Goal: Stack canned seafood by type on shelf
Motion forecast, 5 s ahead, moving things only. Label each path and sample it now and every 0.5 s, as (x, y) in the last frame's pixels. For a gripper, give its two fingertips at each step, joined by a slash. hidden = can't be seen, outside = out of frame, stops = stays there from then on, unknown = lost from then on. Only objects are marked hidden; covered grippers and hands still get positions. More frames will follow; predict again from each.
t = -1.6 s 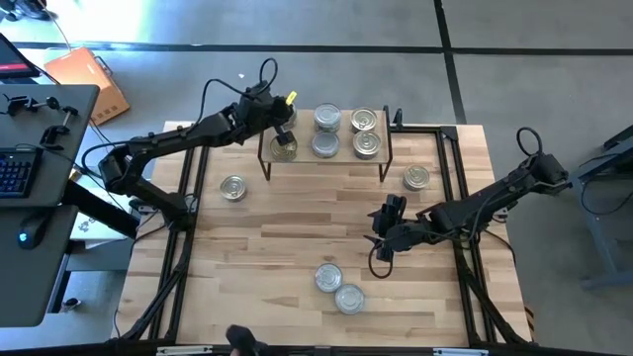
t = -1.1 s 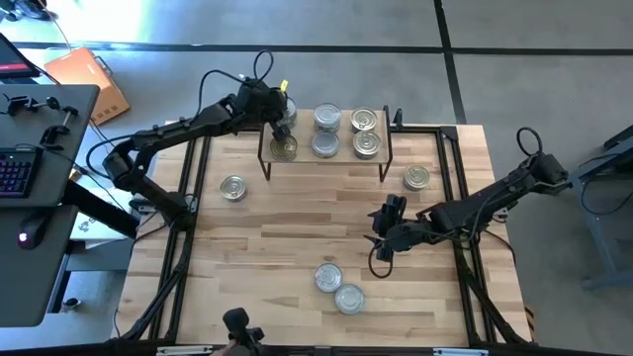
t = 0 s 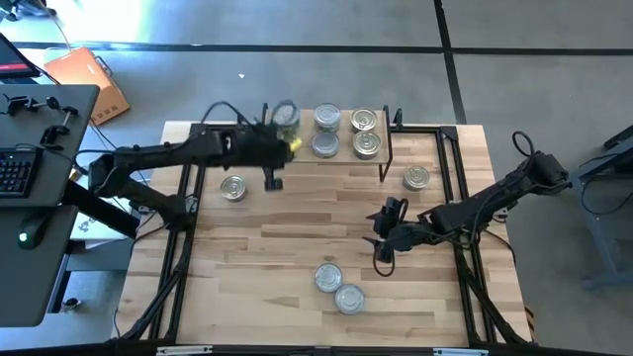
robot's left gripper: (292, 155)/(292, 155) (291, 153)/(291, 153) (299, 152)/(299, 152) (297, 143)/(297, 143) (274, 176)/(274, 176) (265, 205)/(265, 205) (258, 199)/(258, 199) (243, 192)/(249, 198) (240, 186)/(250, 196) (238, 184)/(245, 190) (239, 185)/(245, 191)
robot's right gripper: (362, 237)/(366, 219) (361, 239)/(364, 221) (361, 239)/(364, 221) (360, 233)/(364, 215) (359, 231)/(364, 213) (358, 231)/(362, 213) (357, 231)/(362, 214) (356, 230)/(361, 213) (351, 235)/(356, 218) (346, 245)/(349, 227) (346, 245)/(348, 227)

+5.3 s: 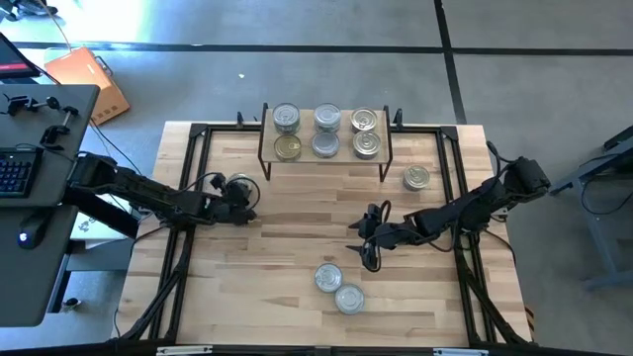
purple-labelled can: (239, 187) (261, 201) (282, 216) (303, 227) (324, 237) (337, 244) (338, 242) (340, 241) stops
robot's left gripper: (246, 188)/(250, 192) (267, 218)/(267, 218) (282, 228)/(282, 228) (323, 247)/(323, 247) (330, 243)/(330, 243) (331, 244)/(331, 244) (334, 237)/(334, 237) (336, 236)/(335, 244) (337, 223)/(336, 241) (338, 226)/(336, 241) (340, 227)/(340, 238)
robot's right gripper: (346, 246)/(349, 229) (346, 251)/(347, 233) (345, 254)/(345, 236) (345, 254)/(345, 236) (349, 254)/(348, 235) (353, 253)/(344, 237) (347, 249)/(339, 231) (349, 252)/(345, 233) (353, 259)/(349, 240) (366, 249)/(359, 232) (353, 253)/(346, 236)

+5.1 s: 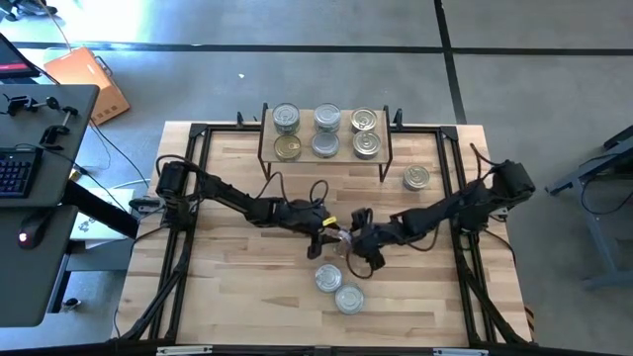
purple-labelled can: (343, 242) (341, 233) (346, 232) (346, 232) (346, 227) (351, 228) (350, 234) (350, 236) (351, 237) (347, 237) (340, 236)
robot's left gripper: (341, 228)/(341, 238) (340, 219)/(342, 229) (340, 219)/(341, 229) (338, 220)/(339, 230) (338, 233)/(337, 241) (341, 246)/(338, 255) (342, 234)/(339, 247) (345, 233)/(342, 246) (346, 234)/(345, 246) (345, 236)/(344, 247) (335, 231)/(334, 242)
robot's right gripper: (351, 252)/(345, 235) (360, 249)/(357, 231) (369, 255)/(363, 238) (351, 249)/(348, 234) (347, 240)/(346, 240) (351, 237)/(351, 237) (350, 238)/(350, 238) (347, 235)/(347, 235) (347, 235)/(347, 235) (341, 244)/(338, 233) (349, 244)/(341, 227)

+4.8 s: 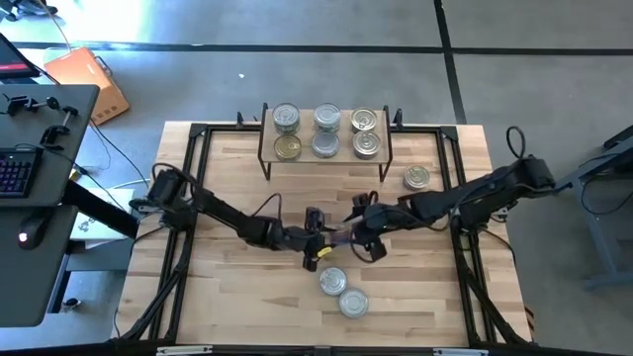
purple-labelled can: (341, 235) (338, 236) (333, 229) (350, 176) (366, 122) (367, 117) stops
robot's left gripper: (337, 232)/(336, 243) (334, 230)/(334, 242) (331, 226)/(331, 240) (320, 221)/(321, 236) (318, 214)/(320, 229) (318, 214)/(320, 229) (318, 214)/(320, 229) (318, 214)/(320, 229) (318, 214)/(320, 229) (318, 214)/(320, 229) (331, 230)/(330, 245)
robot's right gripper: (350, 241)/(344, 222) (342, 247)/(336, 231) (348, 233)/(347, 221) (362, 191)/(363, 179) (367, 131)/(368, 120) (365, 122)/(366, 109) (364, 126)/(365, 110) (368, 127)/(368, 109) (370, 130)/(370, 112) (365, 183)/(364, 163) (361, 244)/(359, 225)

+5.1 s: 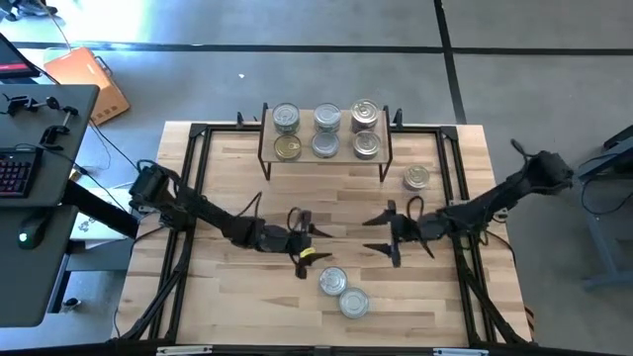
silver can: (332, 281) (332, 281) (332, 281) (332, 281) (332, 281) (333, 281) (333, 281) (334, 274) (334, 266) (329, 257) (312, 225)
robot's left gripper: (334, 237)/(332, 252) (323, 253)/(322, 268) (324, 252)/(324, 267) (323, 255)/(322, 270) (323, 257)/(321, 273) (322, 268)/(317, 282) (331, 286)/(323, 299) (330, 280)/(327, 286) (330, 277)/(330, 277) (327, 271)/(327, 271) (312, 242)/(312, 242)
robot's right gripper: (363, 245)/(363, 225) (361, 247)/(362, 228) (368, 227)/(374, 210) (394, 208)/(405, 194) (398, 208)/(409, 196) (385, 222)/(393, 209) (378, 234)/(381, 218) stops

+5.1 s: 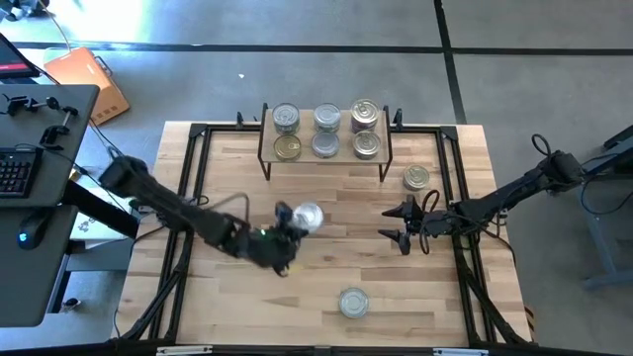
silver can: (308, 218) (291, 146) stops
silver can: (353, 303) (353, 303) (353, 303) (353, 303) (353, 303) (353, 303) (353, 303) (352, 300) (344, 274) (338, 236) (339, 235)
robot's left gripper: (309, 231)/(309, 231) (294, 159)/(294, 159) (289, 151)/(289, 151) (288, 152)/(288, 153) (286, 143)/(287, 149) (299, 177)/(299, 183) (312, 217)/(312, 220) (325, 234)/(325, 237) (324, 234)/(324, 236) (324, 234)/(324, 236) (337, 244)/(337, 247)
robot's right gripper: (378, 231)/(381, 215) (378, 231)/(382, 215) (378, 231)/(382, 215) (378, 231)/(382, 215) (378, 231)/(382, 215) (379, 251)/(378, 234) (368, 309)/(362, 302) (357, 300)/(357, 300) (342, 267)/(342, 267) (342, 233)/(342, 233) (345, 245)/(345, 243)

